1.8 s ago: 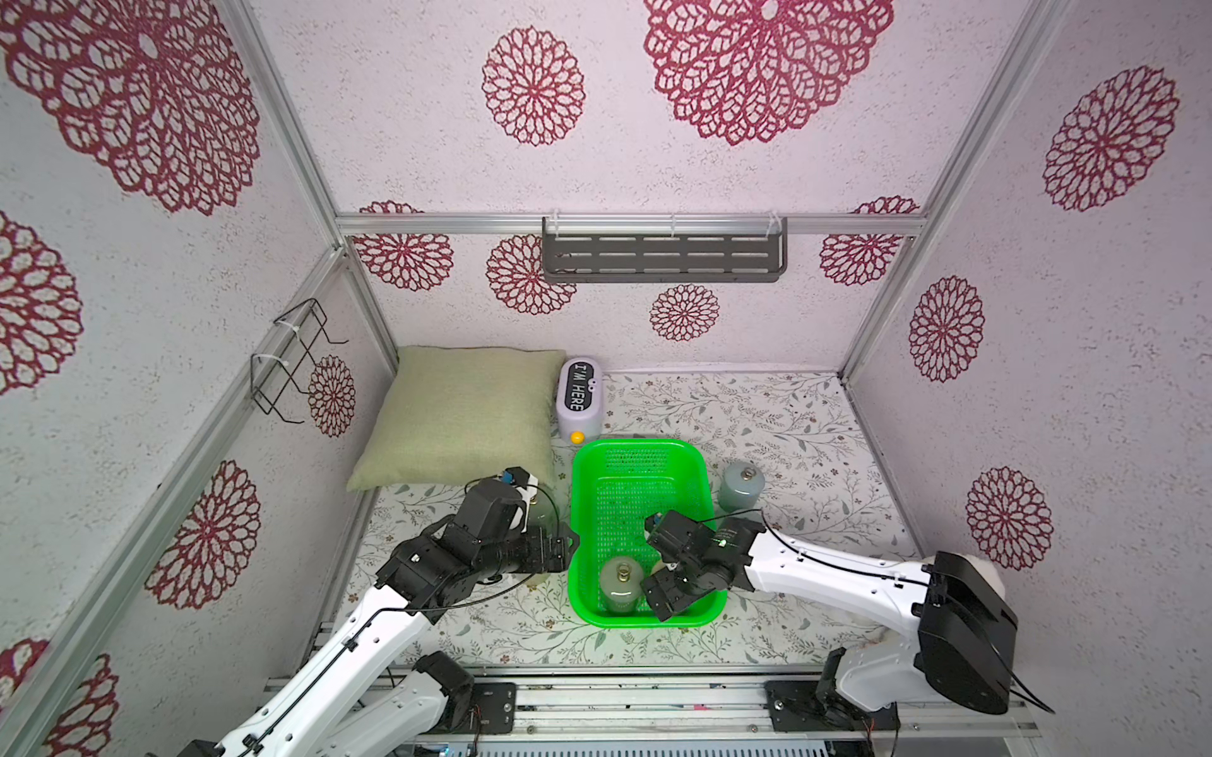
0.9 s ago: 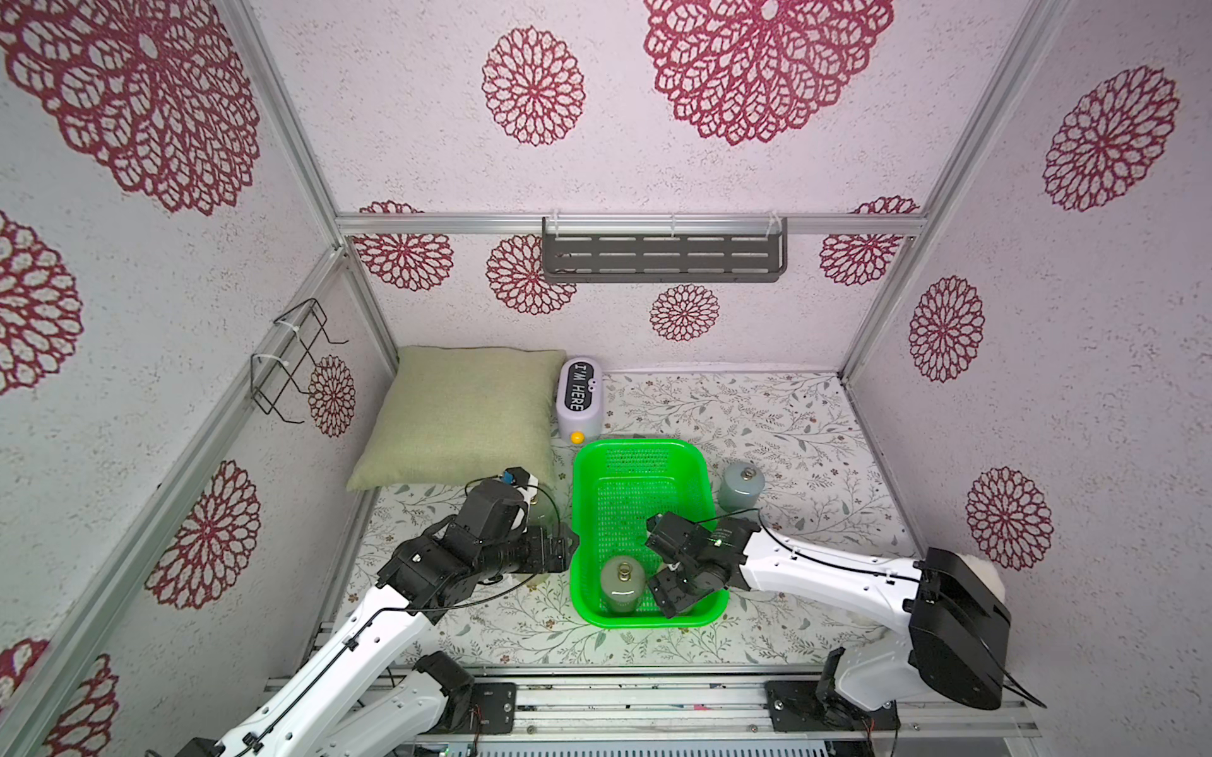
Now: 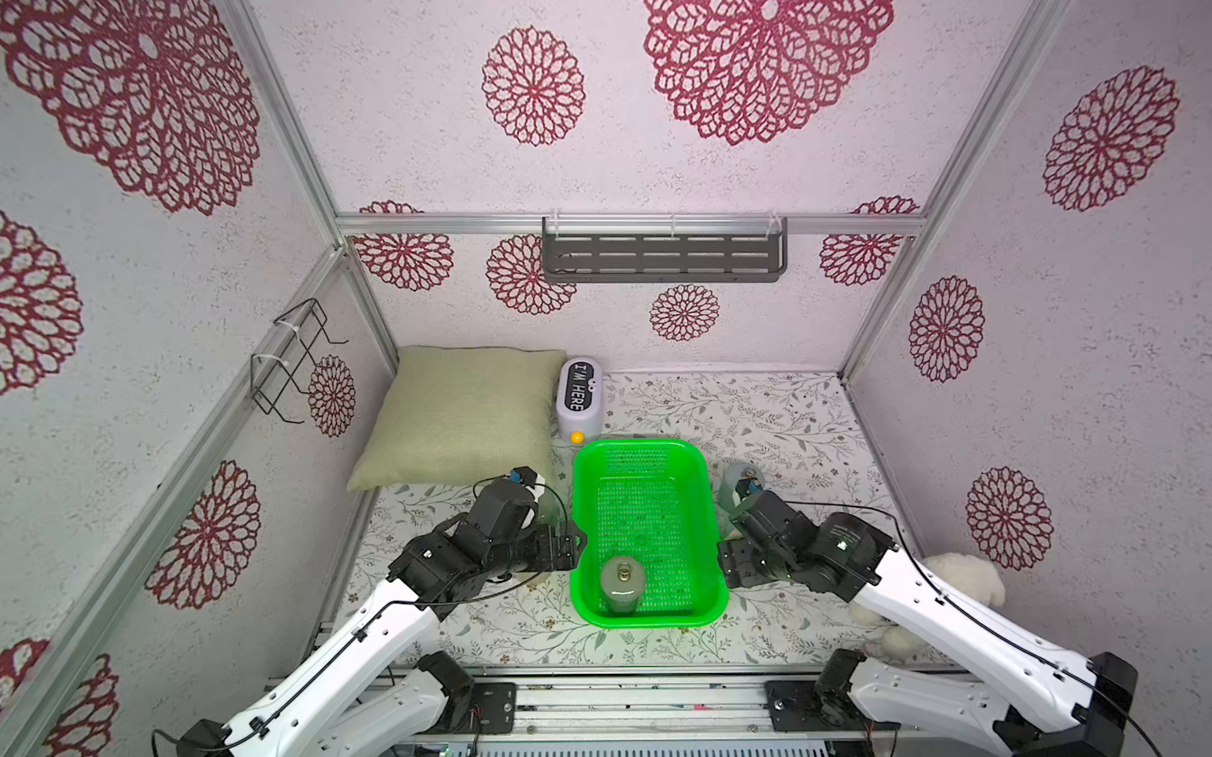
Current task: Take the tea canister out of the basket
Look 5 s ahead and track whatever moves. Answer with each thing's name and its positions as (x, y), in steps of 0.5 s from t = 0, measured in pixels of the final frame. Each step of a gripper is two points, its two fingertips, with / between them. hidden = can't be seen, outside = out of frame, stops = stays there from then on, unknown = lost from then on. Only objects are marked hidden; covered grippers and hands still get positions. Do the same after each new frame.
robot's left gripper: (539, 543)/(587, 541) (546, 543)/(593, 542) (548, 543)/(594, 542) (552, 545)/(598, 545) (552, 545)/(598, 545) (549, 546)/(595, 544) (549, 542)/(599, 541) (566, 554)/(618, 560) (583, 565)/(636, 577) (592, 578)/(643, 594) (595, 587)/(642, 603)
robot's right gripper: (722, 561)/(768, 552) (739, 581)/(786, 577) (738, 597)/(783, 599) (736, 596)/(780, 602) (734, 589)/(778, 596) (730, 574)/(782, 585) (722, 554)/(770, 557) (696, 559)/(733, 551) (687, 568)/(719, 553) stops

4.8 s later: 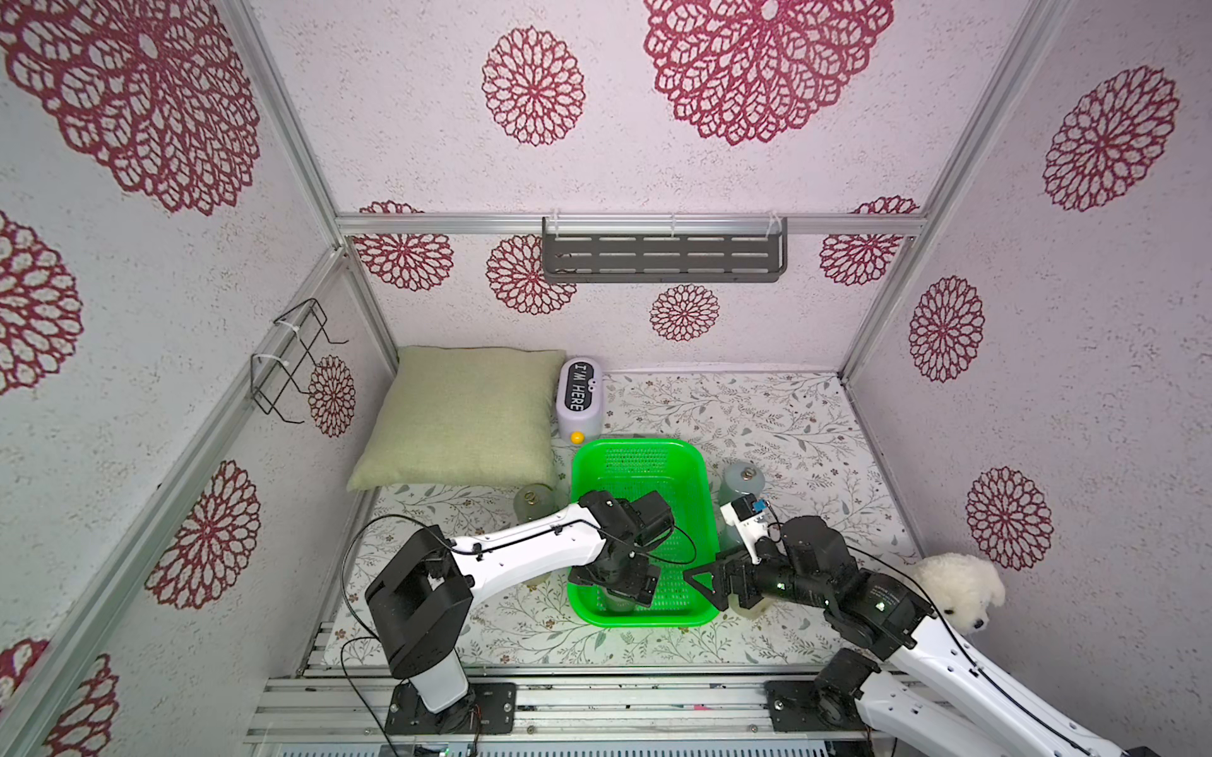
grey-green tea canister: (621, 583) (621, 583) (621, 583) hidden hidden hidden (475, 536) stops
robot's left gripper: (593, 583)/(643, 599) (596, 588)/(644, 604) (598, 586)/(641, 601) (592, 559)/(638, 574) (543, 542)/(593, 551) (476, 553)/(528, 549) (454, 552)/(501, 536) (454, 551)/(496, 533) (462, 556)/(503, 538) (459, 556)/(505, 536) (437, 515)/(487, 492)
robot's right gripper: (684, 576)/(715, 559) (684, 578)/(716, 561) (683, 577)/(714, 559) (681, 573)/(711, 555) (666, 570)/(694, 552) (650, 572)/(678, 552) (644, 567)/(671, 544) (641, 564)/(667, 538) (638, 563)/(663, 537) (637, 562)/(663, 535) (663, 532)/(698, 510)

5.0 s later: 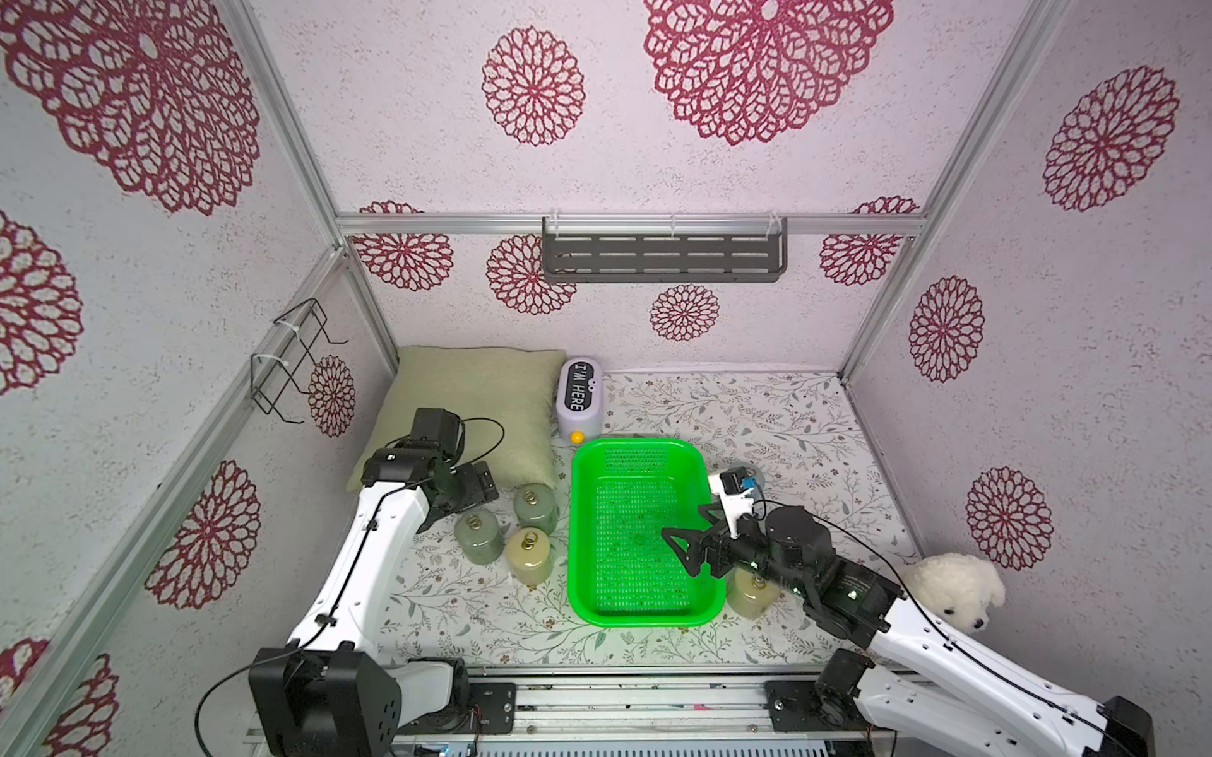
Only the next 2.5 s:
robot's left gripper: (437, 515)/(487, 492) (436, 474)/(483, 454) (423, 466)/(470, 453) stops
robot's right gripper: (663, 532)/(698, 510) (725, 483)/(779, 476) (780, 481)/(834, 488) (788, 484)/(839, 492) stops

